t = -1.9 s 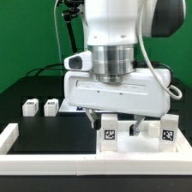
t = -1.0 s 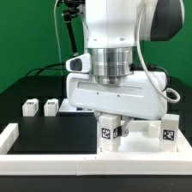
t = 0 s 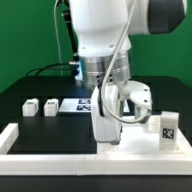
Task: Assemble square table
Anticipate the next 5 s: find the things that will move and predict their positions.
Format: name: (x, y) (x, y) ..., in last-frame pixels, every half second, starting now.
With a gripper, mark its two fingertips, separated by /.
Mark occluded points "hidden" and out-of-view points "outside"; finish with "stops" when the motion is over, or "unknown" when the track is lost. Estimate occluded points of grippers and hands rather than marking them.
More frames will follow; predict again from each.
gripper: (117, 134)/(116, 141) (121, 133)/(113, 142) (124, 129)/(110, 146) (125, 126)/(119, 143) (119, 123)/(130, 137) (111, 122)/(134, 132) (102, 124)/(131, 130) (110, 125)/(121, 129) (114, 126)/(119, 131) (117, 127)/(114, 133) (118, 127)/(114, 133)

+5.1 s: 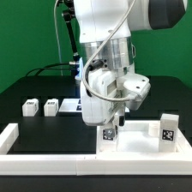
gripper: (118, 127)/(114, 133) (123, 113)/(118, 125) (121, 112)/(117, 123) (120, 108)/(123, 117) (110, 107)/(129, 112) (104, 108)/(135, 109) (95, 111)/(129, 109) (81, 130)/(113, 131) (84, 141)/(114, 142) (96, 142)/(100, 142) (96, 142)/(99, 142)

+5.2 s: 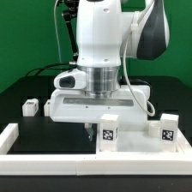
white square tabletop: (139, 141) (118, 136) (112, 134) (102, 131) (93, 129) (96, 129) (93, 132) (101, 133) (105, 138) (102, 140) (121, 141)
white tagged table leg: (109, 133) (95, 130) (102, 127) (106, 122) (112, 118) (126, 112) (130, 110) (139, 109) (133, 112) (127, 114) (142, 114)
white tagged table leg: (169, 133) (151, 127) (147, 119) (138, 113) (123, 108) hidden (96, 107) (99, 107) (85, 111) (78, 114) (93, 114)
gripper: (96, 142)/(99, 142) (81, 140)/(84, 140) (77, 139)/(80, 139) (75, 138)/(77, 138) (84, 140)/(85, 139) (99, 141)/(98, 140) (108, 141)/(106, 141) (135, 139)/(132, 139) (143, 140)/(140, 140) (141, 140)/(138, 140) (162, 141)/(159, 141)

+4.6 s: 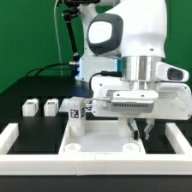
white square tabletop: (102, 140) (125, 141) (131, 141) (128, 141) stops
white tagged table leg: (126, 114) (146, 114) (151, 114) (148, 114) stops
white tagged table leg: (77, 114) (97, 114) (102, 114) (99, 114) stops
gripper: (141, 140)/(138, 140) (164, 141)/(161, 141) (169, 140)/(166, 140) (167, 141)/(163, 140) (167, 144)/(138, 140) (167, 145)/(136, 139) (161, 119)/(129, 111) (115, 100)/(86, 90) (108, 104)/(84, 94) (83, 101)/(71, 91) (47, 94)/(49, 86)

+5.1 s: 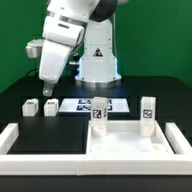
white tagged table leg: (51, 107) (51, 107) (51, 107) (51, 107) (51, 107) (51, 107) (51, 107) (51, 107) (52, 107) (54, 107) (55, 96)
gripper: (47, 94)/(51, 86) (39, 97)/(53, 91) (27, 100)/(52, 97) (31, 100)/(56, 98) (36, 103)/(60, 100) (39, 106)/(63, 103) (38, 108)/(62, 107) (40, 107)/(63, 106) (43, 108)/(63, 107) (48, 108)/(58, 107) (48, 100)/(59, 99)

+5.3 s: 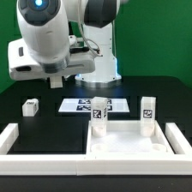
white tagged table leg: (56, 80) (56, 85) (58, 90) (85, 95) (105, 97) (128, 101) (156, 107) (162, 114) (154, 121) (160, 125) (162, 129)
gripper: (50, 80)/(61, 79) (49, 84)/(61, 83) (51, 88)/(65, 87) (62, 88)/(76, 88) (108, 84)/(124, 85) (104, 88)/(120, 89) (149, 100)/(165, 98) (158, 102)/(174, 100) (146, 113)/(161, 112) (154, 117)/(169, 116) (154, 123)/(169, 121)

